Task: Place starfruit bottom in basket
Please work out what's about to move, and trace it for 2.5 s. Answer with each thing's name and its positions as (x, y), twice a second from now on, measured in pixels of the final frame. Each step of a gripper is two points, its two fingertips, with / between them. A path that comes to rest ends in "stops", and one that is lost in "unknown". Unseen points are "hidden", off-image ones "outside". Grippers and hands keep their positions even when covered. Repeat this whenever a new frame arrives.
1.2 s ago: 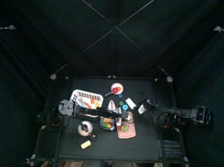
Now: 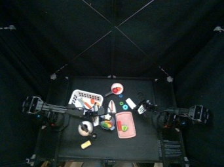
starfruit bottom piece: (107, 117) (101, 111) (95, 106) (90, 102) (90, 103) (91, 104)
robot's left gripper: (107, 114)/(107, 121) (95, 103)/(96, 109) (90, 100)/(92, 105) stops

